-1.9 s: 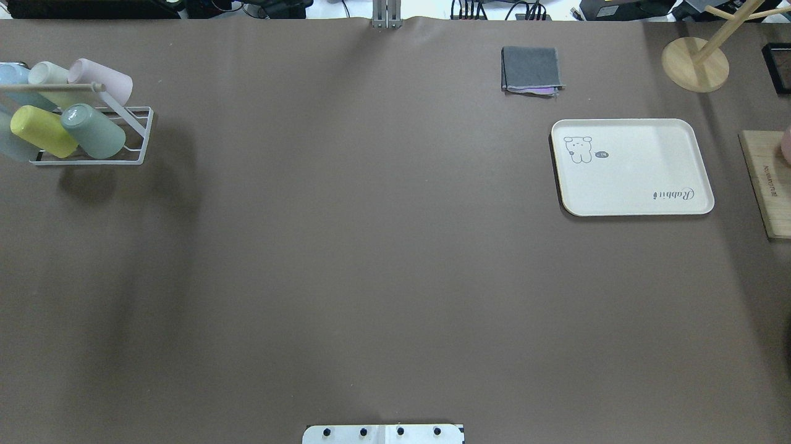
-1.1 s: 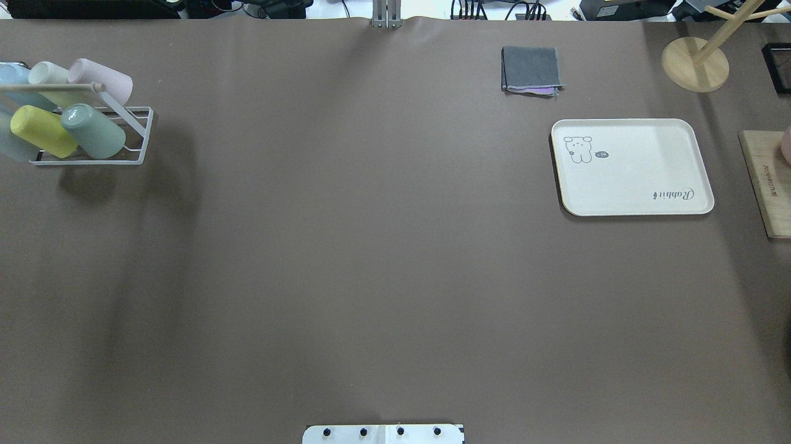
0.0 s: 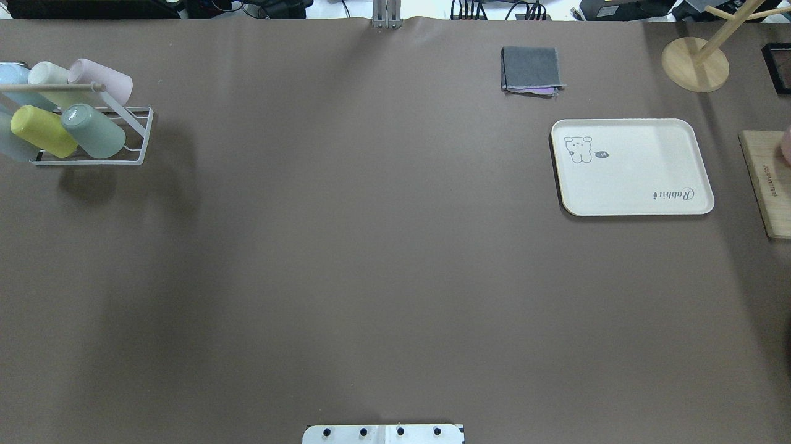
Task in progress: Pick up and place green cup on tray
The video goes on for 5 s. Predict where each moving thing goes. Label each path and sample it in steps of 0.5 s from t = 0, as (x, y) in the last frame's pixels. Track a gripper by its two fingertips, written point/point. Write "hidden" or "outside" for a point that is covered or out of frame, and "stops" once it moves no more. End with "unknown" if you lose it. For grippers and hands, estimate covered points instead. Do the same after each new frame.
robot's left gripper: outside outside (10, 182)/(69, 174) (56, 199)/(113, 210) (57, 162)/(101, 201) (103, 138)/(115, 189) (126, 138)/(104, 180) (124, 146)/(92, 178) (132, 148)/(95, 172) (122, 145)/(81, 165) (111, 145)/(69, 165)
robot's right gripper: outside outside outside outside (743, 157)/(782, 159) (701, 181)/(738, 180) (692, 194)/(729, 192) (694, 193)/(728, 191) (694, 181)/(729, 176) stops

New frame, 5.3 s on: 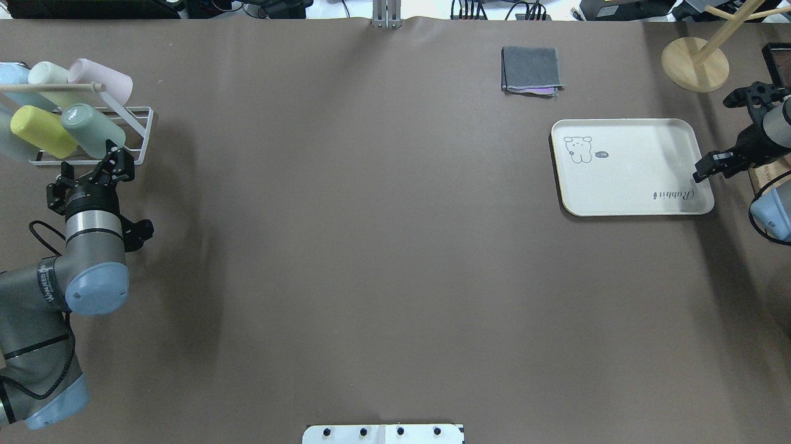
white rectangular tray: (632, 166) (633, 167) (629, 171) (627, 149) (612, 113) (565, 113) (502, 131) (457, 157) (418, 187) (379, 216) (377, 218)
green cup: (93, 131) (93, 131) (93, 131) (93, 129) (92, 127) (93, 125) (95, 123) (94, 118) (94, 112) (92, 106) (75, 96)
robot's left gripper: (108, 141)/(66, 160) (114, 137)/(72, 156) (113, 126)/(72, 146) (118, 121)/(78, 140) (112, 115)/(72, 134) (121, 112)/(82, 131) (124, 111)/(85, 130) (123, 112)/(87, 129) (129, 105)/(94, 118) (125, 101)/(89, 112) (110, 95)/(72, 105)
robot's right gripper: (696, 181)/(715, 177) (702, 178)/(705, 178) (696, 170)/(699, 170) (700, 147)/(702, 147) (699, 123)/(700, 123) (650, 118)/(652, 119) (563, 158)/(565, 159) (488, 194)/(491, 195) (464, 214)/(466, 214) (458, 224)/(460, 224) (453, 226)/(457, 227)

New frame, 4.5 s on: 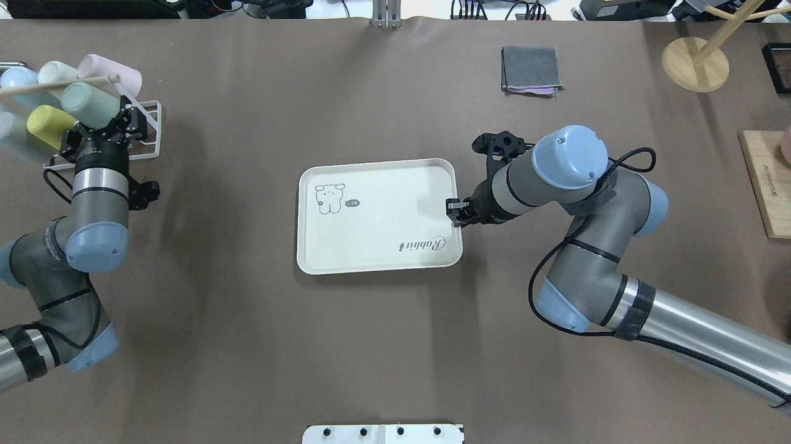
green cup: (93, 106) (75, 96) (59, 87) (48, 85) (22, 100) (25, 115) (50, 127) (84, 142) (134, 168) (178, 190) (218, 204)
robot's left gripper: (125, 101)/(89, 112) (111, 95)/(72, 105) (99, 81)/(58, 91) (95, 77)/(61, 91) (59, 84)/(44, 108) (24, 84)/(39, 116) (43, 97)/(71, 132) (75, 111)/(106, 145) (138, 148)/(170, 180) (182, 178)/(214, 206) (216, 180)/(248, 208)
robot's right gripper: (458, 224)/(460, 224) (453, 226)/(457, 227) (444, 217)/(473, 219) (477, 174)/(523, 182) (595, 154)/(644, 155) (765, 160)/outside outside outside outside outside outside

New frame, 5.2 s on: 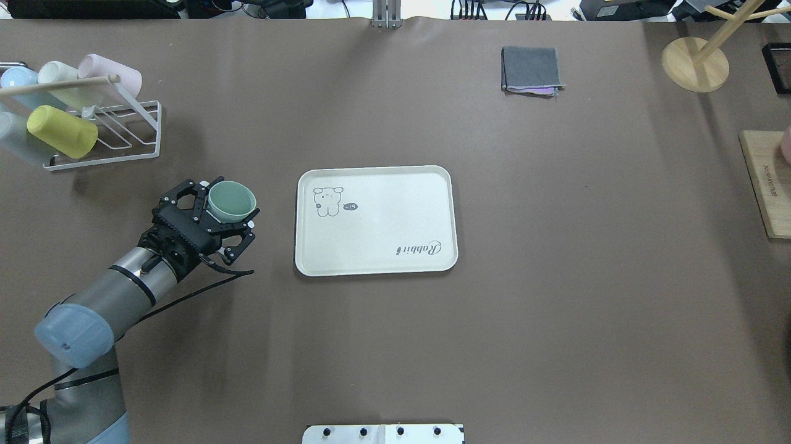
green cup: (230, 206) (279, 208) (306, 207) (328, 205) (341, 204) (354, 204) (354, 209) (354, 215) (359, 217) (366, 215) (367, 215)
robot's left gripper: (233, 183)/(264, 211) (273, 185)/(302, 213) (298, 184)/(327, 211) (320, 183)/(348, 209) (337, 181)/(367, 205) (343, 184)/(373, 206) (348, 194)/(379, 216) (348, 197)/(379, 219) (348, 199)/(379, 221) (356, 196)/(388, 219) (357, 192)/(394, 218)

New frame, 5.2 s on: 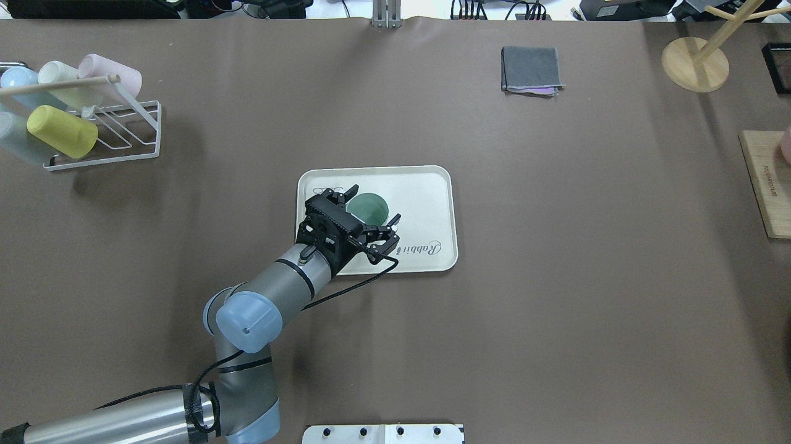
robot's left gripper: (361, 185)/(400, 212) (328, 141)/(372, 173) (237, 84)/(281, 115) (91, 11)/(138, 34) outside outside outside outside outside outside outside

